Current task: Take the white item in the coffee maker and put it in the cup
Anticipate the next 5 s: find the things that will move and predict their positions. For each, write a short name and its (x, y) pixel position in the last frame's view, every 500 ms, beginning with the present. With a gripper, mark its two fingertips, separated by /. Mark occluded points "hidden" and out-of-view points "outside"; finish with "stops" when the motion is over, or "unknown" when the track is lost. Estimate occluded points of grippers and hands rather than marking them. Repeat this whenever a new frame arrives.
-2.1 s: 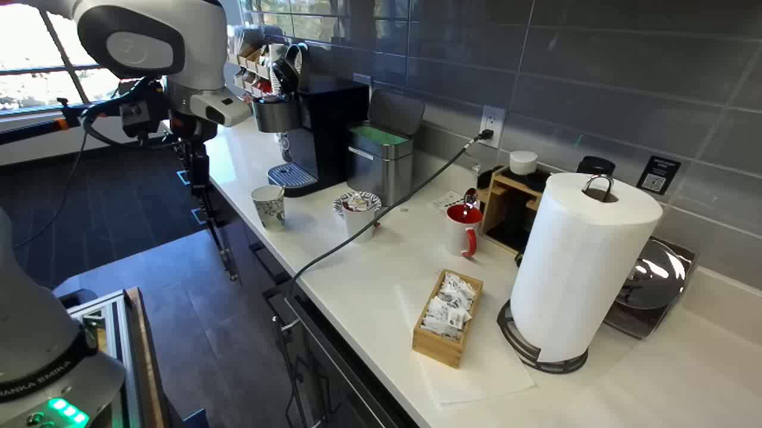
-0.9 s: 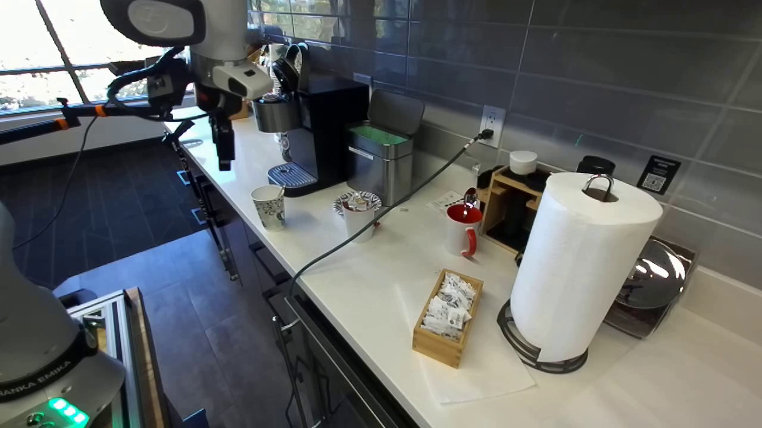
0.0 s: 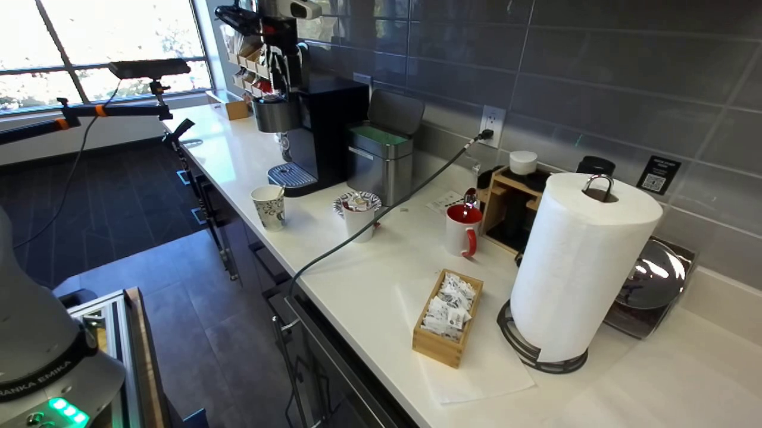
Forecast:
gripper: (294, 103)/(280, 91) (295, 95)/(280, 86) (282, 93)/(270, 85) (261, 110)/(255, 101) (261, 109)/(255, 100) (262, 103)/(255, 94) (257, 89)/(249, 80) (254, 85)/(242, 77) (269, 88)/(257, 82) (263, 90)/(252, 85) (270, 92)/(260, 87)

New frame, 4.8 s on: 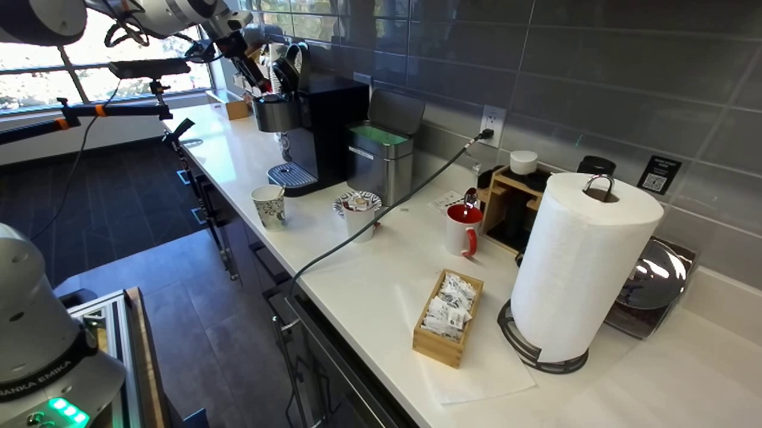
gripper: (266, 91)/(255, 85) (275, 94)/(265, 88) (276, 96)/(268, 91) (278, 98)/(271, 93) (277, 101)/(271, 97) (277, 99)/(271, 96) (274, 73)/(269, 69) (276, 74)/(271, 72) (272, 79)/(264, 76) (272, 86)/(264, 83) (271, 93)/(263, 91)

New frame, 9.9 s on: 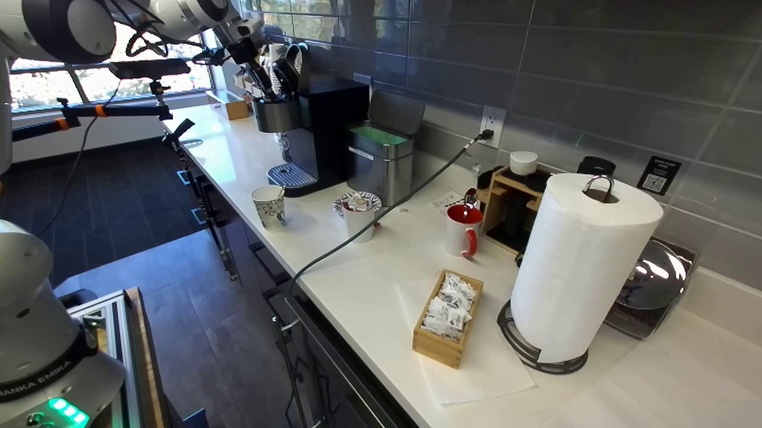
white coffee pod: (273, 102) (272, 97) (270, 87) (265, 65) (266, 63) (258, 93) (253, 127) (254, 161) (251, 177) (253, 182) (259, 185)
gripper: (276, 98)/(271, 96) (276, 97)/(271, 95) (276, 81)/(272, 79) (275, 60)/(271, 59) (281, 51)/(280, 52) (278, 83)/(279, 84) (262, 127)/(266, 124) (262, 167)/(267, 160) (256, 180)/(262, 173) (258, 184)/(264, 176) (264, 184)/(270, 177)

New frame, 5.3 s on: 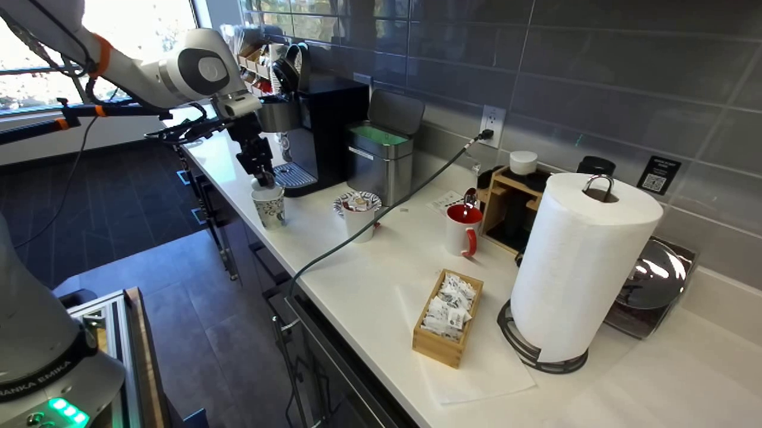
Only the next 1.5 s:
gripper: (267, 185)/(272, 178) (267, 185)/(274, 176) (266, 182)/(276, 170) (278, 148)/(286, 135)

